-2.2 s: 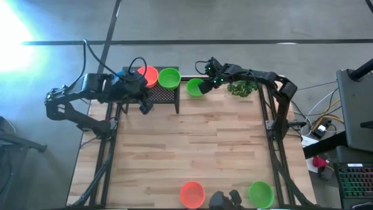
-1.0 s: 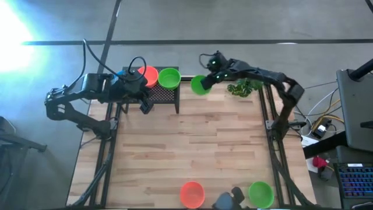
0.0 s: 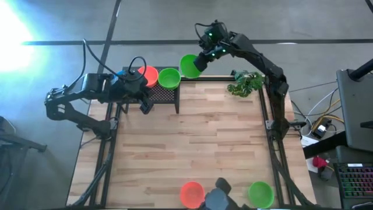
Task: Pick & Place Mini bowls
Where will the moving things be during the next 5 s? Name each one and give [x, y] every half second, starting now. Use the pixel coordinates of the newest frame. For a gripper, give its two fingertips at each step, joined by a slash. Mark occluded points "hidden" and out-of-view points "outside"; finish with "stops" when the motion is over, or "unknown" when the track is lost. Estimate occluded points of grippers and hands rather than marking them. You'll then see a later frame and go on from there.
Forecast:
green mini bowl: [191, 66] [180, 68] [174, 70] [173, 72] [172, 73] [171, 73] [169, 76] stops
robot's left gripper: [152, 89]/[154, 92] [152, 89]/[154, 92] [152, 89]/[154, 92] [152, 89]/[154, 92] [151, 86]/[153, 89] [149, 82]/[151, 84] [149, 82]/[152, 84] [149, 82]/[152, 85] [159, 102]/[161, 106] [175, 140]/[175, 144] [185, 168]/[185, 172]
robot's right gripper: [197, 61]/[197, 61] [183, 61]/[183, 61] [178, 64]/[178, 64] [178, 65]/[178, 65] [177, 65]/[177, 65] [177, 66]/[177, 66] [173, 66]/[175, 64] [185, 63]/[185, 63] [207, 74]/[207, 74] [216, 95]/[216, 95] [220, 102]/[220, 102]

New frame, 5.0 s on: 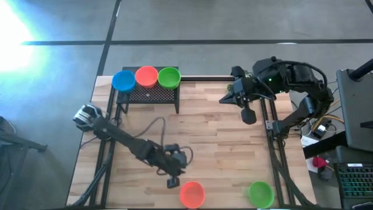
red mini bowl: [192, 195] [192, 195] [192, 195] [188, 181] [185, 168] [172, 142] [157, 111] [147, 84] [146, 75] stops
robot's left gripper: [185, 168]/[185, 172] [188, 180]/[188, 184] [189, 183]/[189, 187] [188, 185]/[188, 185] [184, 170]/[184, 170] [168, 131]/[168, 131] [149, 104]/[149, 104] [139, 79]/[139, 79] [139, 67]/[139, 67] stops
robot's right gripper: [220, 102]/[220, 102] [221, 106]/[221, 106] [221, 106]/[221, 106] [221, 106]/[221, 106] [224, 105]/[224, 105] [224, 105]/[224, 105] [223, 104]/[223, 104] [223, 103]/[223, 103] [222, 99]/[222, 99] [222, 97]/[222, 97] [222, 94]/[222, 94]

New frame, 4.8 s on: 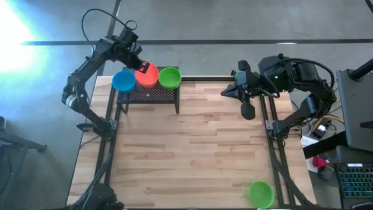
robot's left gripper: [140, 68]/[141, 68] [139, 62]/[142, 64] [139, 63]/[142, 65] [138, 71]/[142, 73] [138, 64]/[141, 66] [147, 75]/[149, 78] [160, 86]/[160, 91] [167, 92]/[168, 97] stops
robot's right gripper: [222, 94]/[222, 94] [222, 94]/[222, 94] [222, 94]/[222, 94] [222, 94]/[222, 94] [227, 97]/[227, 97] [238, 123]/[238, 123] [253, 145]/[253, 145] [265, 161]/[265, 161] [266, 169]/[266, 169] [261, 178]/[259, 174] [259, 186]/[257, 182]

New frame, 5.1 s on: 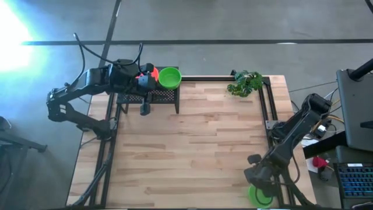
green mini bowl: [261, 195] [261, 195] [261, 195] [258, 195] [248, 179] [233, 137] [225, 103] [222, 89] [214, 86] [211, 86] [210, 87]
robot's left gripper: [168, 90]/[167, 96] [168, 90]/[167, 96] [167, 90]/[167, 96] [167, 90]/[167, 96] [167, 90]/[167, 96] [170, 90]/[170, 96] [191, 89]/[191, 94] [205, 84]/[207, 89] [206, 78]/[208, 83] [202, 75]/[204, 79] [201, 80]/[203, 84]
robot's right gripper: [259, 185]/[257, 181] [257, 185]/[256, 181] [255, 186]/[253, 183] [253, 186]/[253, 186] [248, 173]/[248, 173] [236, 129]/[236, 129] [234, 88]/[234, 88] [231, 79]/[231, 79] [225, 78]/[225, 78] [221, 79]/[221, 79] [221, 78]/[221, 78]

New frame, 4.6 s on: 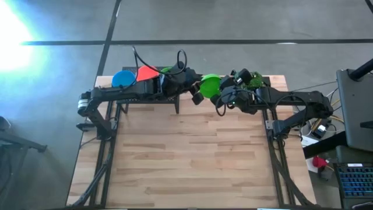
green mini bowl: [211, 86] [210, 87] [209, 88] [206, 87] [197, 79] [183, 72] [176, 73] [168, 74] stops
robot's left gripper: [202, 75]/[204, 79] [201, 81]/[203, 84] [201, 81]/[201, 81] [198, 79]/[198, 79] [193, 73]/[193, 73] [168, 61]/[168, 61] [157, 68]/[158, 68] [160, 70]/[160, 70] [159, 69]/[160, 70] [160, 64]/[162, 65] [165, 63]/[165, 63]
robot's right gripper: [221, 78]/[221, 78] [221, 79]/[221, 78] [219, 79]/[221, 78] [215, 84]/[220, 78] [218, 84]/[224, 77] [221, 82]/[228, 76] stops

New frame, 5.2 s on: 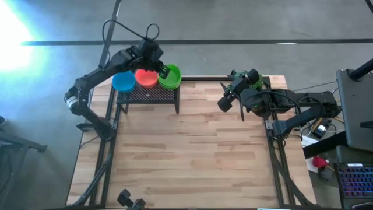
robot's left gripper: [163, 64]/[163, 64] [161, 62]/[161, 62] [160, 83]/[160, 83] [150, 90]/[150, 90] [136, 92]/[136, 92] [124, 91]/[124, 91] [114, 91]/[114, 91] [108, 91]/[108, 91] [108, 91]/[108, 91] [123, 97]/[123, 97] [141, 109]/[141, 109]
robot's right gripper: [221, 82]/[227, 76] [223, 81]/[229, 75] [229, 86]/[229, 86] [242, 98]/[242, 98] [243, 101]/[243, 101] [250, 102]/[250, 102] [260, 100]/[260, 100] [266, 97]/[266, 97] [268, 96]/[268, 96] [256, 103]/[256, 103] [243, 115]/[243, 115]

